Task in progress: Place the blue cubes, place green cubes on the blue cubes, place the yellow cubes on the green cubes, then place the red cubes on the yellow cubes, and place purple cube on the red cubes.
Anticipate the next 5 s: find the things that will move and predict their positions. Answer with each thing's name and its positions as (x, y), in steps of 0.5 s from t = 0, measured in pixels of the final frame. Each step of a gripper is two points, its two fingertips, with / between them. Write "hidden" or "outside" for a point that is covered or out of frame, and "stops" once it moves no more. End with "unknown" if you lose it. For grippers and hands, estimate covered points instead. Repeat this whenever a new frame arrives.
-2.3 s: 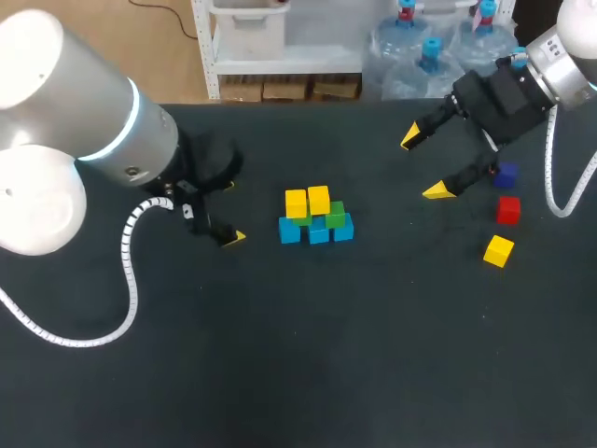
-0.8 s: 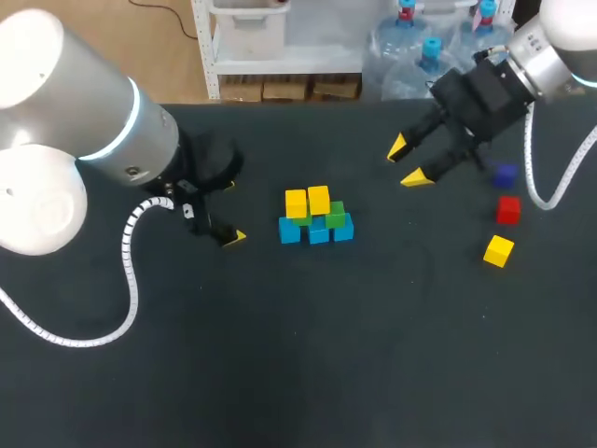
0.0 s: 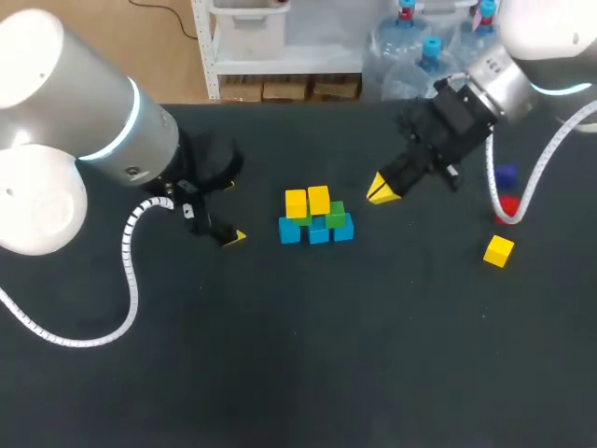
robot's right gripper: (372, 199)/(371, 199) (358, 205)/(357, 205) (352, 209)/(352, 208) (345, 211)/(345, 210) (341, 212)/(341, 211) (340, 214)/(339, 213) (338, 216)/(338, 215) (338, 212)/(338, 212) (337, 207)/(337, 207) stops

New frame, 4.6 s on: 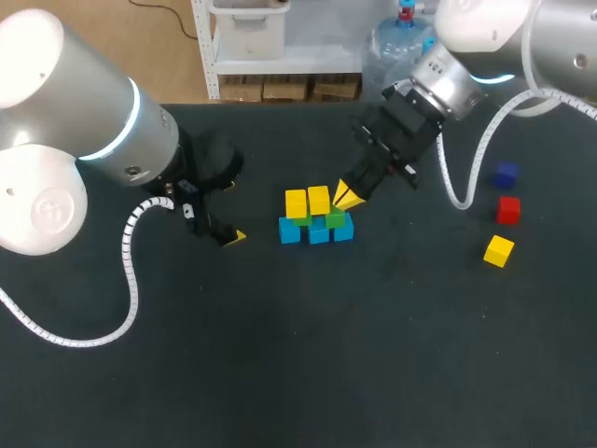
robot's right gripper: (337, 206)/(337, 206) (335, 207)/(335, 207) (337, 207)/(336, 206) (337, 205)/(337, 205) (336, 203)/(336, 203) (334, 202)/(334, 202) (334, 200)/(334, 200) (334, 202)/(334, 202) (333, 202)/(333, 202) (369, 178)/(369, 178) (438, 190)/(437, 190)

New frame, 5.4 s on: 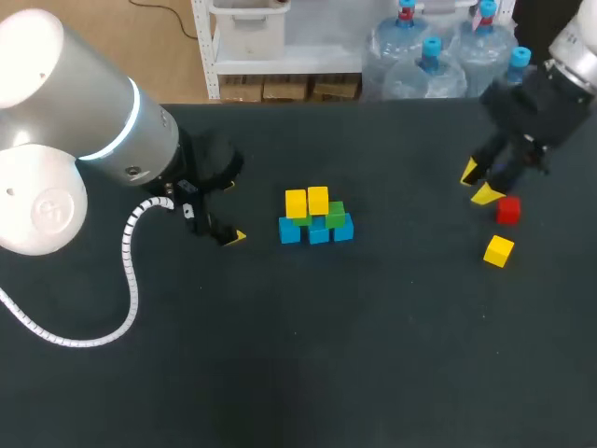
robot's right gripper: (476, 200)/(467, 184) (465, 205)/(450, 163) (483, 235)/(477, 195) (492, 249)/(488, 208) (495, 248)/(489, 208) (510, 249)/(513, 214) (507, 262)/(510, 228) (500, 265)/(503, 231) (498, 268)/(504, 235) (500, 264)/(503, 245) (497, 264)/(501, 244)

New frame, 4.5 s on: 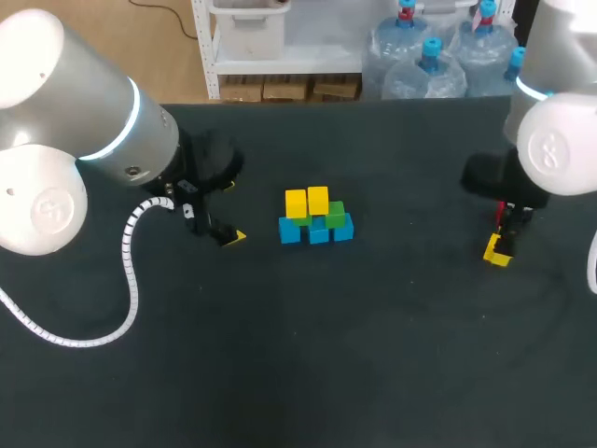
yellow cube: (497, 249) (496, 249) (495, 248) (482, 235) (465, 219) (446, 213) (446, 213) (402, 181) (361, 191) (352, 192) (346, 192)
robot's right gripper: (500, 264)/(503, 245) (497, 264)/(501, 244) (495, 265)/(499, 240) (493, 255)/(494, 243) (469, 231)/(467, 217) (449, 226)/(446, 211) (450, 226)/(446, 211) (410, 192)/(402, 177) (368, 202)/(361, 187) (356, 205)/(350, 192) (352, 203)/(346, 190)

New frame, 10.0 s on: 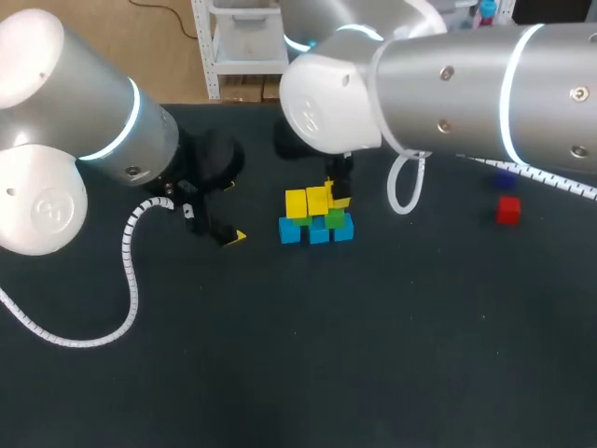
yellow cube: (336, 194) (329, 199) (326, 203) hidden hidden hidden hidden hidden hidden hidden hidden
robot's right gripper: (341, 205)/(338, 192) (342, 211)/(336, 191) (349, 210)/(342, 173) (370, 176)/(359, 135) (366, 142)/(339, 104) (364, 133)/(331, 99) (362, 168)/(316, 143) (346, 166)/(296, 151) (328, 160)/(279, 151) (333, 183)/(283, 174) (322, 185)/(272, 178)

